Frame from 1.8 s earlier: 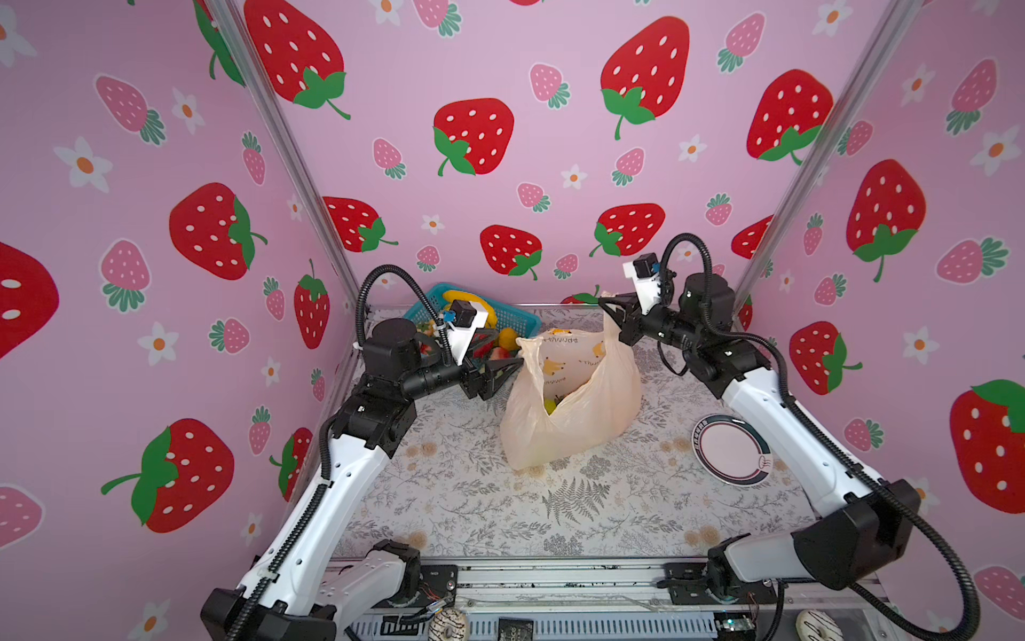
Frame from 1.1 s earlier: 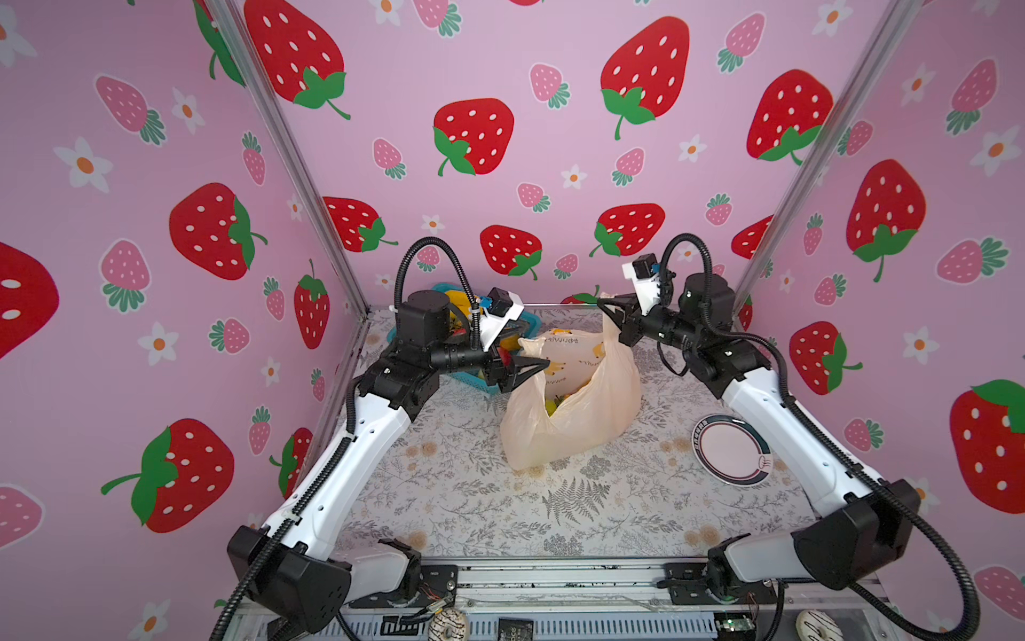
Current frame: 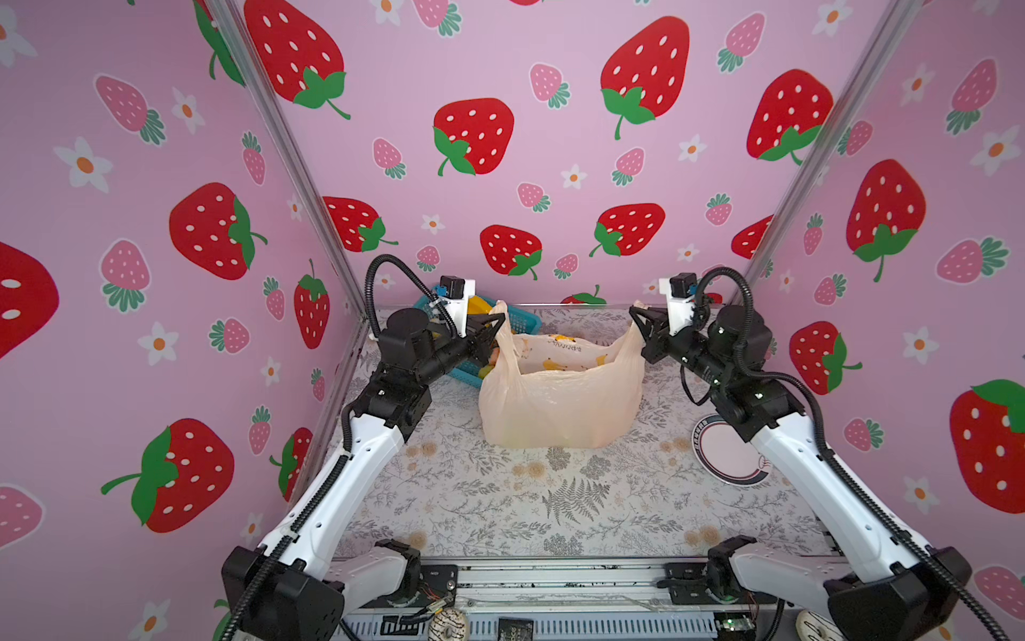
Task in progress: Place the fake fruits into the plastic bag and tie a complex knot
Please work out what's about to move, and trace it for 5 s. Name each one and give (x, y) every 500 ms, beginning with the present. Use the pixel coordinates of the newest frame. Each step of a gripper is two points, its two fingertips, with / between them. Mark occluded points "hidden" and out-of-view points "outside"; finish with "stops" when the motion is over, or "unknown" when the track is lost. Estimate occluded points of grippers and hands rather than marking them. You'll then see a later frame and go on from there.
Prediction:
robot's left gripper: (503, 316)/(504, 316) (498, 319)/(499, 319) (498, 320)/(499, 321) (499, 324)/(500, 324) (501, 325)/(501, 325) (498, 328)/(499, 328) (498, 327)/(498, 327) (493, 335)/(494, 335) stops
robot's right gripper: (630, 309)/(631, 309) (621, 326)/(652, 310) (600, 331)/(618, 315) (595, 314)/(636, 293) (499, 374)/(527, 338) (497, 369)/(502, 362) (491, 366)/(510, 345) (488, 339)/(503, 335) (491, 353)/(516, 344) (496, 366)/(514, 358) (501, 352)/(535, 330)

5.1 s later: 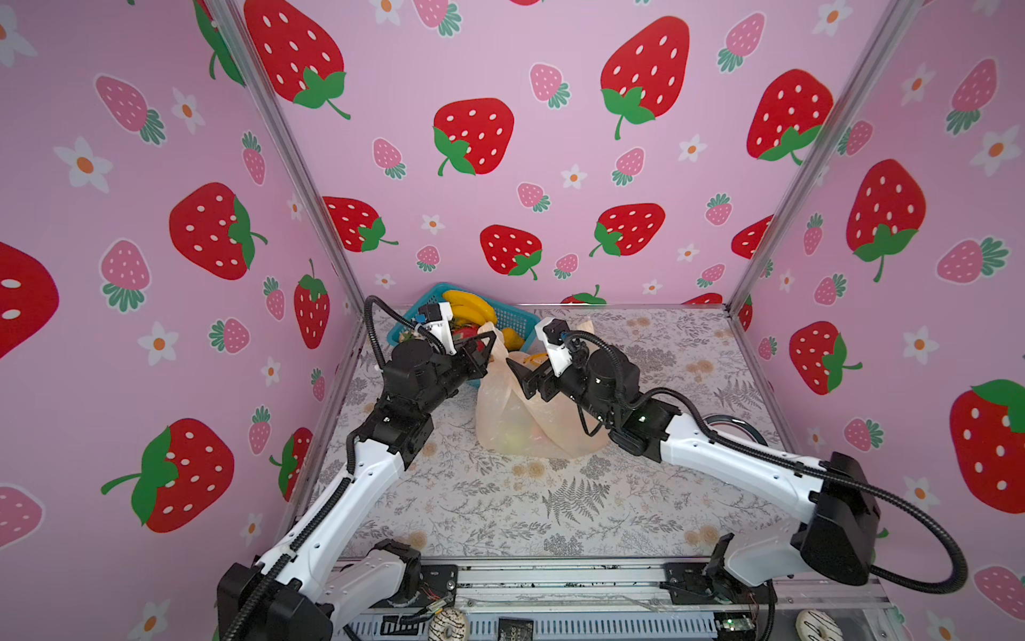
robot's left gripper: (494, 334)/(494, 334) (492, 335)/(492, 335) (491, 334)/(491, 334) (491, 334)/(491, 334) (489, 335)/(492, 334) (453, 328)/(480, 329) (548, 342)/(568, 362) (558, 319)/(580, 328) (575, 323)/(575, 323) (575, 336)/(576, 336) (563, 345)/(564, 345)
robot's right gripper: (506, 354)/(540, 329) (538, 362)/(568, 325) (566, 366)/(596, 339) (571, 348)/(603, 327) (577, 339)/(583, 332) (577, 349)/(578, 347) (575, 355)/(576, 353) (575, 356)/(576, 354) (575, 355)/(580, 348) (563, 366)/(575, 347) (568, 378)/(576, 365)

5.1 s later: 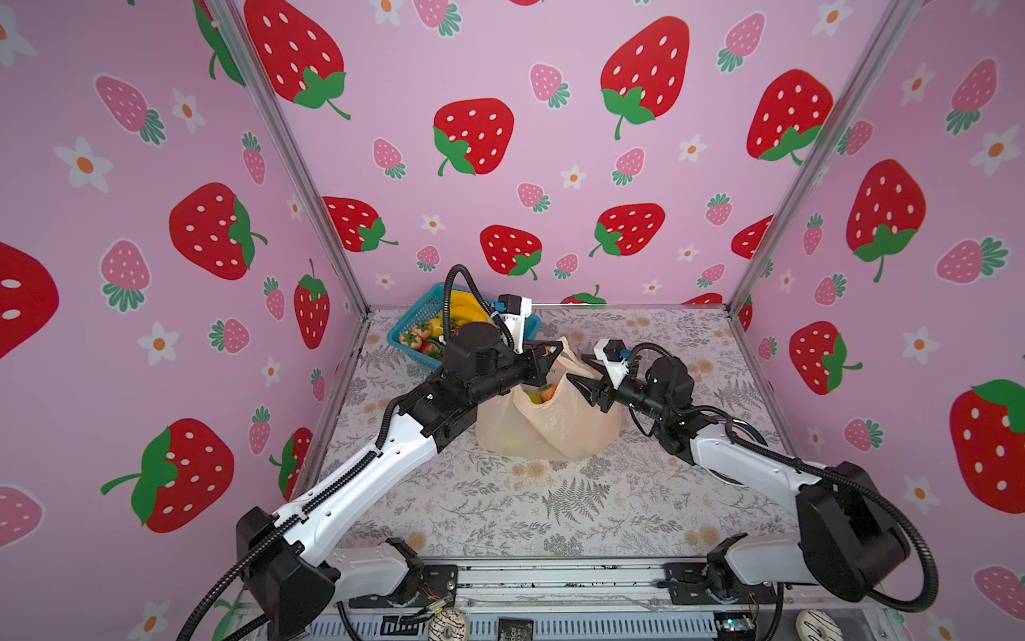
robot's left gripper: (562, 345)/(563, 345) (563, 345)/(563, 345) (554, 344)/(554, 344) (551, 341)/(552, 341) (545, 339)/(545, 339) (547, 338)/(547, 338) (544, 340)/(555, 340) (536, 358)/(553, 379) (462, 348)/(487, 360) (478, 339)/(498, 351) (495, 330)/(503, 337)
robot's right gripper: (565, 374)/(579, 357) (562, 340)/(581, 336) (564, 365)/(581, 359) (553, 368)/(563, 351) (556, 392)/(558, 384) (559, 371)/(565, 355) (562, 360)/(563, 360) (575, 345)/(575, 345) stops

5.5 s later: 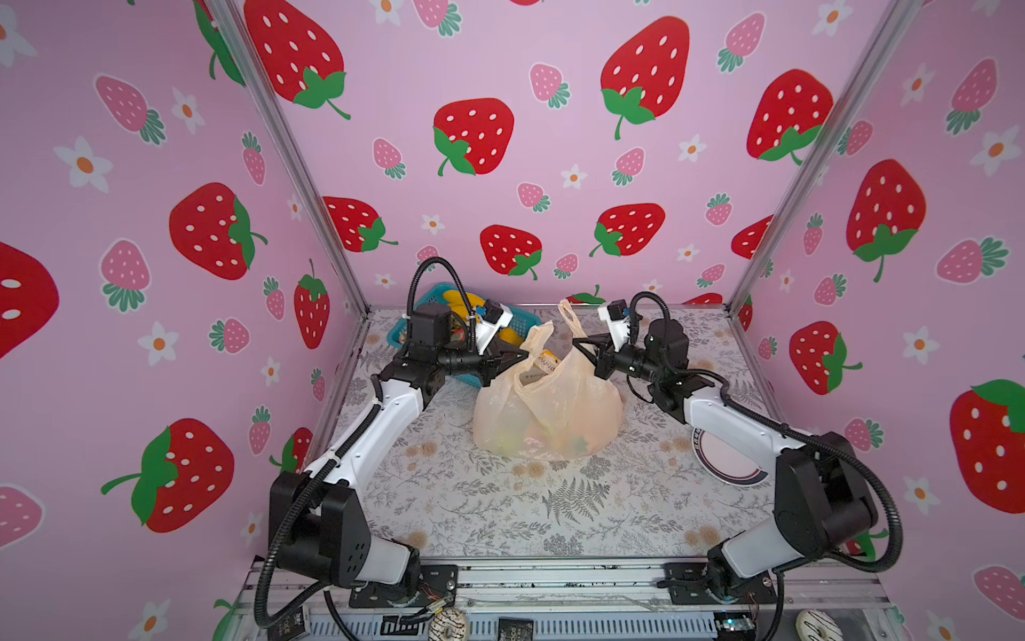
robot's left gripper: (528, 354)/(528, 355) (547, 362)/(547, 363) (551, 363)/(552, 363) (551, 362)/(551, 362) (553, 363)/(553, 364) (553, 364)/(553, 364) (555, 367)/(555, 367) (551, 359)/(555, 369) (544, 326)/(553, 340) (557, 339)/(558, 339) (558, 364)/(558, 365)
robot's right gripper: (575, 339)/(575, 339) (567, 350)/(568, 349) (564, 361)/(567, 353) (564, 368)/(569, 356) (563, 364)/(566, 352) (561, 363)/(564, 353) (561, 361)/(563, 352) (562, 356)/(562, 356) (563, 364)/(563, 364) (566, 355)/(566, 355) (564, 352)/(564, 352)

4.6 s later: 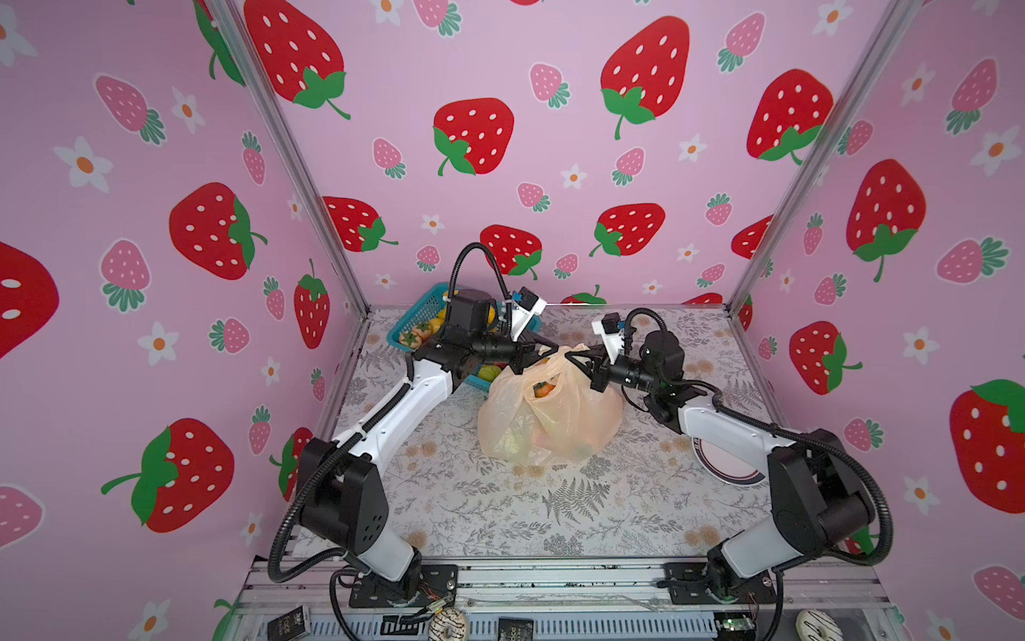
robot's left gripper: (558, 349)/(559, 349) (558, 362)/(558, 362) (556, 366)/(556, 366) (556, 366)/(556, 366) (556, 367)/(557, 367) (547, 380)/(556, 383) (528, 367)/(547, 381) (544, 361)/(561, 382) (551, 370)/(558, 381) (552, 372)/(552, 373) (549, 367)/(549, 368)

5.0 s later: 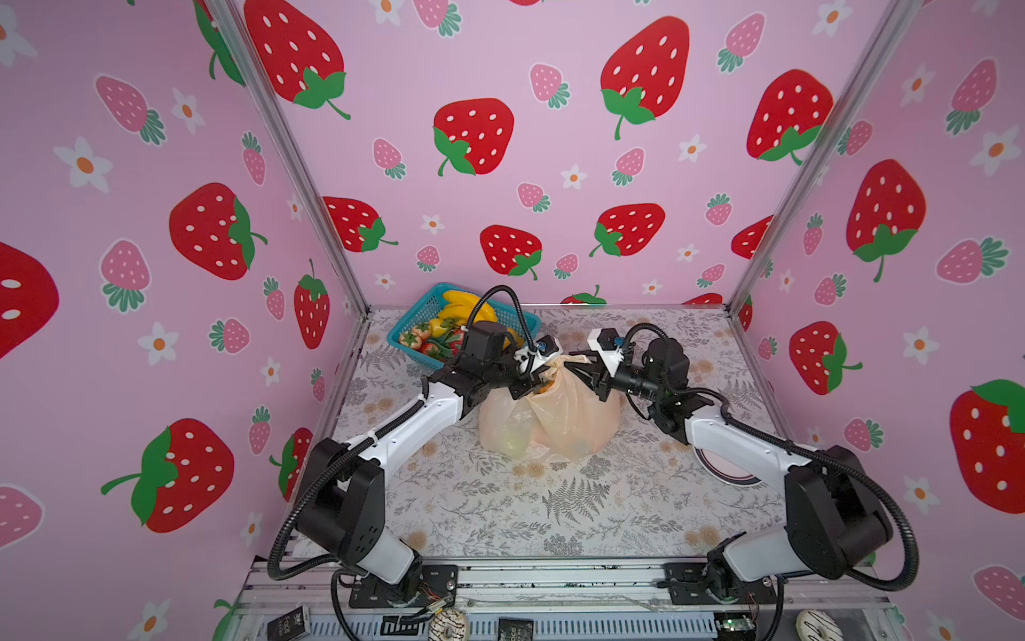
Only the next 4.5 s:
translucent peach plastic bag: (549, 407) (549, 409) (551, 409) (551, 409) (551, 409) (551, 407) (553, 407) (559, 411) (565, 415) (567, 420)
robot's left gripper: (549, 367)/(549, 368) (550, 367)/(550, 367) (551, 366)/(551, 366) (551, 366)/(551, 367) (542, 364)/(546, 376) (538, 368)/(539, 369) (539, 368)/(539, 368) (545, 366)/(546, 367) (576, 372)/(576, 372) (577, 382)/(588, 389)

